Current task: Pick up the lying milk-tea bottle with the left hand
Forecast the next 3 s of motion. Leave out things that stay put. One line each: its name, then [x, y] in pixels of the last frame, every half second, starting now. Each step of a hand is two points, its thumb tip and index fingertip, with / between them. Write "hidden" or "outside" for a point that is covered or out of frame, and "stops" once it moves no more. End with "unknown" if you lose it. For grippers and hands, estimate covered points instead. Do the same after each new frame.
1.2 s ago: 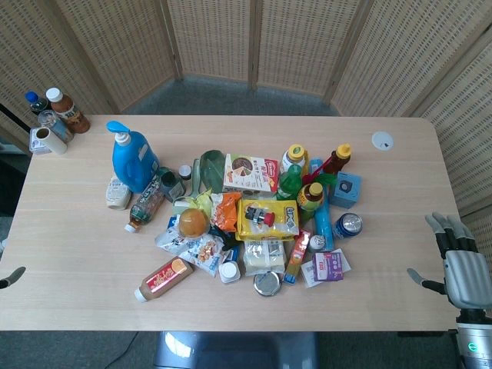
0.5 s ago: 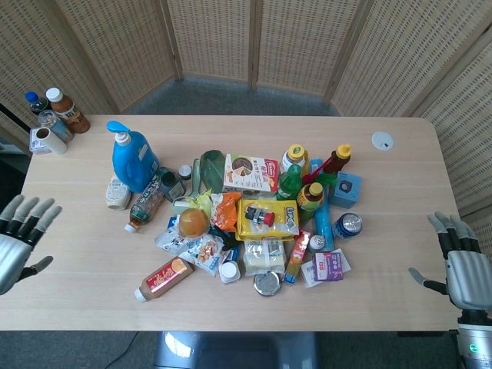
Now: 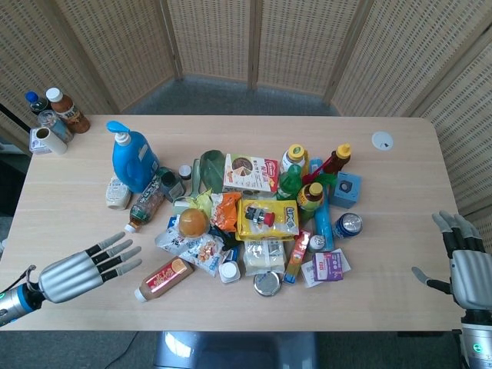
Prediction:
milk-tea bottle with red label and white cap: [165, 279] [165, 279] [165, 279] [165, 279] [166, 279] [162, 280] [145, 271]
left robot hand: [110, 278]/[141, 261] [131, 292]/[159, 287] [146, 293]/[173, 290] [158, 292]/[187, 287] [161, 293]/[183, 290] [156, 292]/[172, 292] [140, 282]/[155, 278]
right robot hand: [413, 268]/[434, 214] [416, 267]/[437, 214] [419, 266]/[442, 213] [422, 266]/[447, 212] [423, 265]/[449, 212] [422, 266]/[448, 212] [420, 267]/[444, 213]

